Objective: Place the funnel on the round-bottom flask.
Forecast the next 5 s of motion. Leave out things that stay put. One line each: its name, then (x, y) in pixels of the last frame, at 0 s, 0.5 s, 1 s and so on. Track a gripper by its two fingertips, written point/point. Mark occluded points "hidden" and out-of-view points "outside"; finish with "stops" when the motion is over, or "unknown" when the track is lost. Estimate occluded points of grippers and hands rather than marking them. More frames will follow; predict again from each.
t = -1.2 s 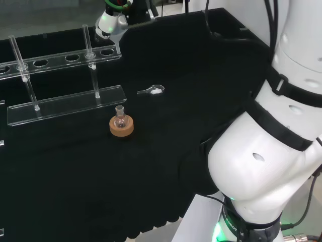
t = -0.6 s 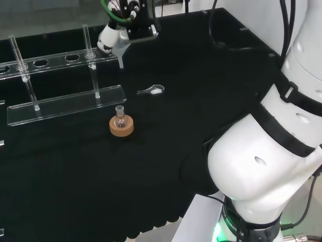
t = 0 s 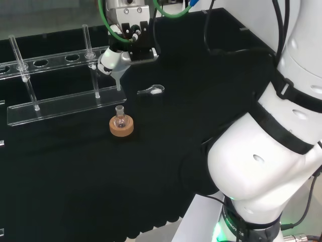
translucent plastic funnel: (118, 69) (118, 74) (118, 82) (119, 87) (120, 89) (121, 93) (121, 94) (121, 95) stops
robot gripper: (104, 70)/(125, 60) (103, 75)/(124, 65) (104, 83)/(125, 72) (105, 88)/(125, 77) (105, 91)/(125, 79) (106, 94)/(124, 82) (107, 96)/(124, 84) (107, 97)/(124, 85) (106, 98)/(123, 86) stops

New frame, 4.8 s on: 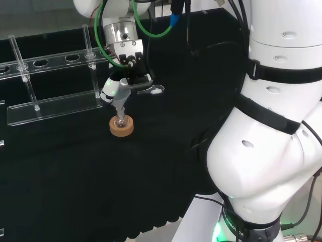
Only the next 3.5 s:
robot gripper: (105, 100)/(123, 86) (107, 100)/(125, 86) (108, 99)/(127, 86) (106, 100)/(126, 85) (103, 101)/(125, 85) (106, 94)/(131, 78) (110, 84)/(137, 70) (114, 75)/(144, 62)

